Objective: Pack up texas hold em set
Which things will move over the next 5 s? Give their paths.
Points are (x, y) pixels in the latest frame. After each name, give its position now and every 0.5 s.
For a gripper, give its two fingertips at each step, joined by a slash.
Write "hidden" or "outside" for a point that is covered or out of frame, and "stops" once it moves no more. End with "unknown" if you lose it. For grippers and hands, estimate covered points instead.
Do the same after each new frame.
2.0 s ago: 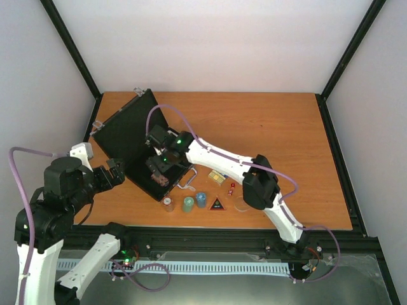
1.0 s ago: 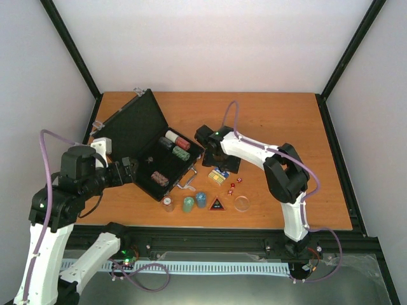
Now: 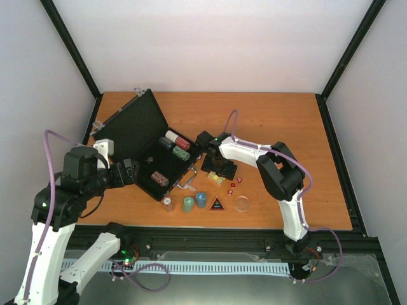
blue and yellow card box: (220, 173) (218, 174) (205, 160) (179, 153) (161, 153) (151, 155) stops
robot's left gripper: (114, 168)/(139, 164) (114, 168)/(140, 164) (113, 164)/(140, 161) (108, 164)/(135, 160) (107, 166)/(134, 162) (106, 170)/(133, 166) (105, 171)/(132, 168) (103, 172)/(131, 168) (102, 171)/(130, 167) (102, 172)/(129, 166) (106, 170)/(133, 164)
robot's right gripper: (210, 171)/(228, 178) (212, 172)/(226, 177) (198, 152)/(212, 158) (169, 147)/(184, 153) (150, 147)/(163, 153) (143, 152)/(156, 157) (144, 152)/(157, 158) (140, 150)/(159, 157) (139, 146)/(161, 146) (147, 146)/(166, 136) (145, 152)/(161, 141)

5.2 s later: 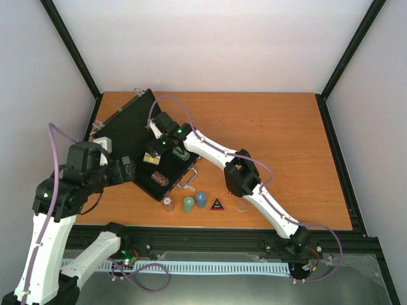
robot's right gripper: (146, 152)/(163, 141) (149, 159)/(165, 148) (150, 147)/(168, 137) (151, 149)/(170, 138) (146, 156)/(164, 143) (150, 154)/(167, 140) (152, 154)/(168, 140) (143, 157)/(159, 142) (138, 175)/(152, 164) (138, 174)/(153, 164) (149, 160)/(167, 146)

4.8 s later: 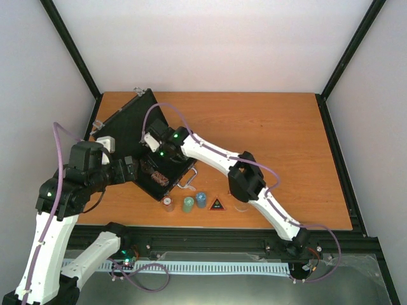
robot's left gripper: (110, 167)/(137, 163) (111, 167)/(138, 164) (119, 168)/(145, 165) (121, 167)/(146, 164) (122, 167)/(147, 164) (123, 164)/(149, 162) (124, 163)/(149, 160) (124, 163)/(149, 160) (121, 163)/(147, 160) (120, 166)/(145, 162) (118, 169)/(144, 166)
robot's right gripper: (143, 170)/(159, 159) (192, 168)/(213, 158) (235, 180)/(253, 179) (234, 178)/(247, 178) (234, 179)/(245, 179) (237, 180)/(243, 180) (236, 173)/(240, 173) (204, 148)/(208, 148) (172, 154)/(175, 153) (165, 160)/(168, 159) (164, 163)/(168, 161)

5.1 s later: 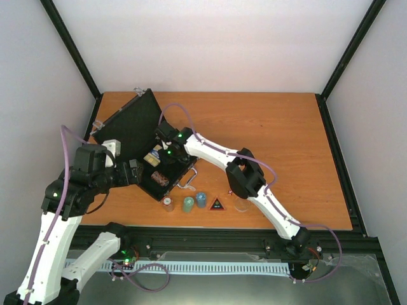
robot's right gripper: (164, 162)/(168, 161) (162, 162)/(168, 159) (161, 154)/(171, 150) (197, 174)/(219, 165) (227, 184)/(243, 183) (229, 185)/(240, 185) (228, 187)/(235, 186) (229, 183)/(232, 182) (195, 151)/(199, 150) (168, 154)/(171, 153) (166, 158)/(169, 157)

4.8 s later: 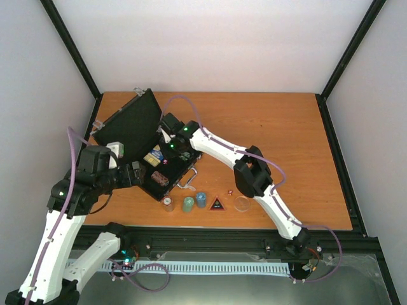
robot's right gripper: (164, 157)/(167, 155) (168, 160)/(171, 159) (168, 157)/(171, 156) (165, 157)/(171, 155) (164, 156)/(171, 154) (158, 154)/(165, 152) (160, 160)/(166, 158) (163, 161)/(170, 158) (163, 158)/(170, 155) (173, 155)/(194, 145) (214, 185)/(235, 177)

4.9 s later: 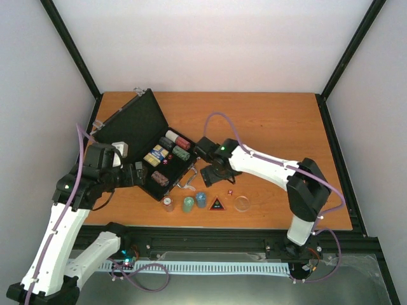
red die: (230, 192) hidden hidden hidden hidden hidden hidden hidden hidden (160, 167) (160, 167)
robot's right gripper: (210, 180)/(231, 172) (223, 194)/(239, 188) (226, 196)/(237, 192) (227, 195)/(233, 193) (224, 188)/(228, 186) (183, 156)/(186, 154) (162, 156)/(166, 156) (157, 162)/(160, 161) (159, 165)/(162, 164) (157, 166)/(163, 164) (159, 161)/(165, 159)

